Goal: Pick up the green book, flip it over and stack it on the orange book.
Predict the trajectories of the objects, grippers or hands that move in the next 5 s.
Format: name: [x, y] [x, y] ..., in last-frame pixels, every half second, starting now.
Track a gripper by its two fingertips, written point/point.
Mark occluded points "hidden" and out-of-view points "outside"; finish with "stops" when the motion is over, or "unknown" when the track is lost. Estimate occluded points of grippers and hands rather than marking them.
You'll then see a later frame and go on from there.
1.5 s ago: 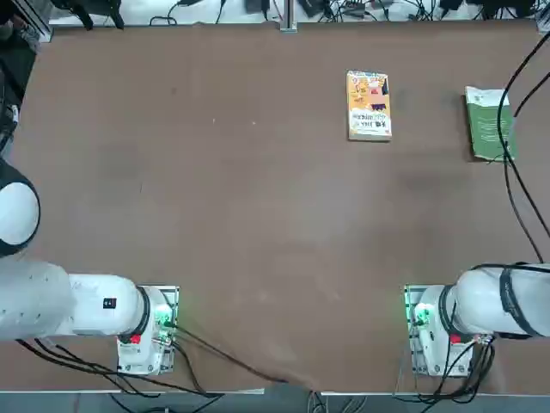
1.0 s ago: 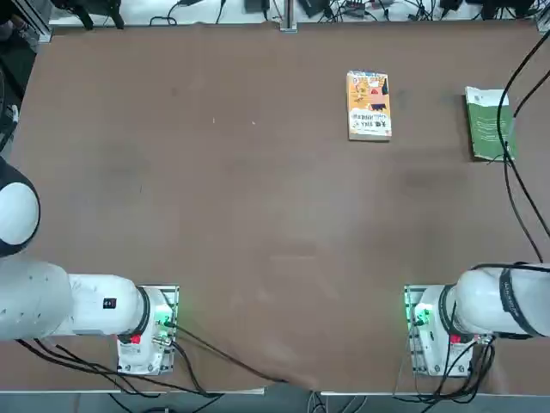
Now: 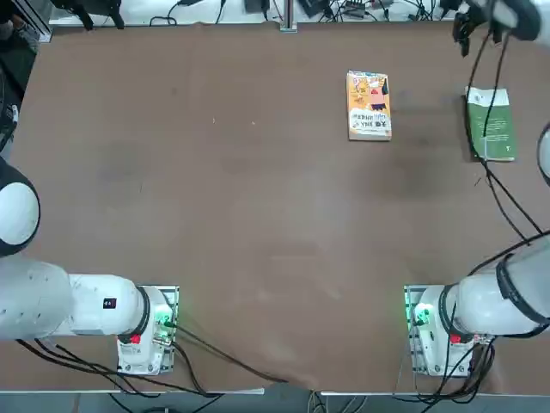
right gripper: [464, 55]/[497, 43] [466, 75]/[491, 61] [468, 95]/[485, 79] [470, 112]/[481, 95] [469, 120]/[481, 103] [471, 123]/[481, 108] [473, 123]/[480, 111] [475, 122]/[478, 115] [478, 119]/[480, 114] [484, 112]/[486, 107] [502, 88]/[504, 83]

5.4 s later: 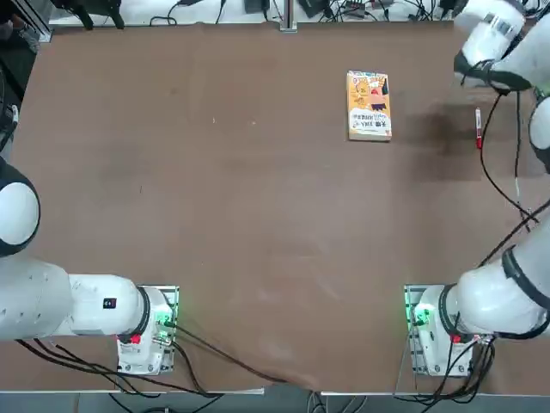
green and white book: [526, 72] [483, 67] [432, 61] [387, 63] [362, 70] [355, 68] [350, 74] [349, 82] [353, 86] [359, 90] [363, 93]
right gripper: [519, 55]/[522, 52] [477, 42]/[481, 41] [430, 37]/[434, 38] [389, 42]/[394, 44] [366, 48]/[371, 51] [361, 43]/[365, 47] [356, 51]/[360, 55] [356, 60]/[359, 65] [361, 67]/[363, 71] [367, 72]/[370, 76] [374, 77]/[376, 82]

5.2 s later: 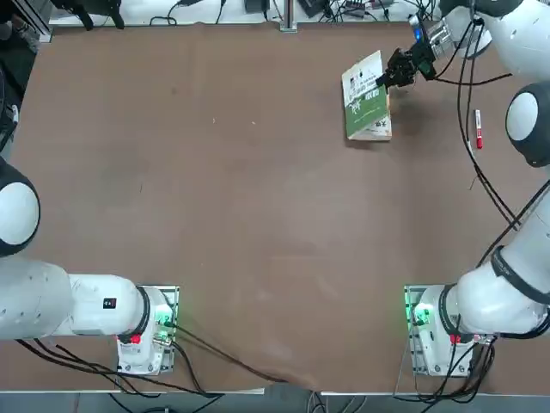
green and white book: [364, 95] [366, 94] [367, 98] [368, 101] [370, 102] stops
right gripper: [376, 81]/[379, 85] [379, 84]/[382, 89] [380, 91]/[382, 95] [381, 95]/[384, 99] [382, 96]/[385, 100] [382, 92]/[391, 105] [386, 83]/[399, 97] [398, 58]/[415, 67] [419, 31]/[442, 36] [433, 21]/[459, 22] outside

